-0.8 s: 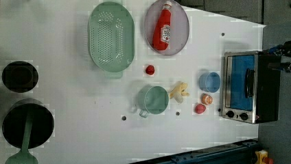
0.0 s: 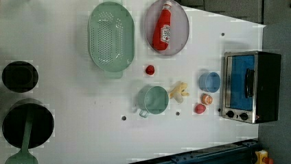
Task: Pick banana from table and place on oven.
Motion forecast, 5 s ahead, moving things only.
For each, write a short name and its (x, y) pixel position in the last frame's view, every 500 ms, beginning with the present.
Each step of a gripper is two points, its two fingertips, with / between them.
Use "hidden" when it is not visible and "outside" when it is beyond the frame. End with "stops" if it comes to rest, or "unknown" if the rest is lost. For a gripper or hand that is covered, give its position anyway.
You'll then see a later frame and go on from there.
peeled toy banana: (179, 92) (179, 92) (179, 92) (179, 92) (179, 92) (179, 92) (188, 85) (211, 76) (256, 79) (283, 79) (288, 83)
black robot gripper: outside outside (200, 86)/(214, 100) (186, 83)/(198, 95) (173, 89)/(186, 100) (170, 93)/(177, 99) (180, 87)/(185, 90) (202, 77)/(207, 81) (247, 78)/(251, 81) (278, 77)/(282, 80) outside

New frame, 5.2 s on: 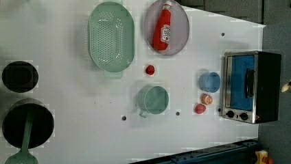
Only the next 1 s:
peeled toy banana: (289, 87) (283, 90) (278, 94)

